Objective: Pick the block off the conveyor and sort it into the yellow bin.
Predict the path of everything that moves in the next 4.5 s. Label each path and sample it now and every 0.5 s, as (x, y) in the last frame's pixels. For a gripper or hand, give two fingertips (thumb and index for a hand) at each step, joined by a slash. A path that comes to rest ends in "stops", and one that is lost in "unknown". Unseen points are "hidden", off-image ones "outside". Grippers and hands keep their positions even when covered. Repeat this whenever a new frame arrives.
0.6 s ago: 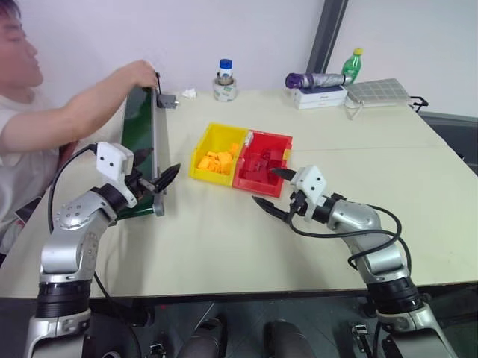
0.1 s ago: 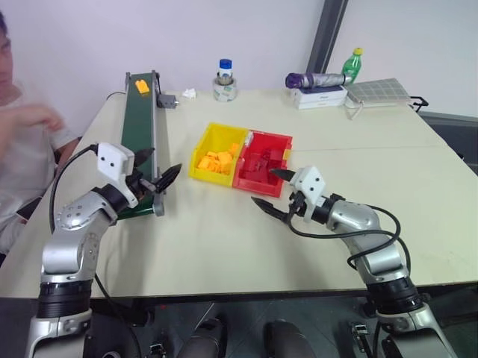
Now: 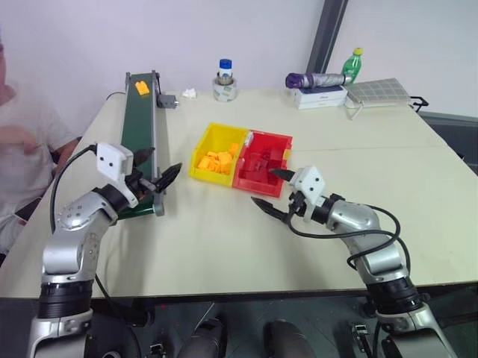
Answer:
yellow-orange toy block: (142, 88) (143, 96) (143, 104) (142, 115) (141, 125) (141, 137) (139, 149) (142, 153) (190, 137) (222, 144)
left gripper: (155, 147)/(182, 163) (134, 162)/(165, 175) (116, 177)/(151, 186) (116, 177)/(153, 183) (116, 176)/(155, 180) (118, 159)/(153, 158) (121, 148)/(150, 147) (134, 152)/(149, 151) (182, 136)/(198, 134) (206, 123)/(234, 123)
human hand: (26, 151)/(37, 149) (22, 186)/(30, 191) (18, 216)/(25, 225) (16, 216)/(23, 227) (14, 217)/(21, 229) (16, 216)/(24, 226) (17, 214)/(25, 224) (15, 216)/(23, 227) stops

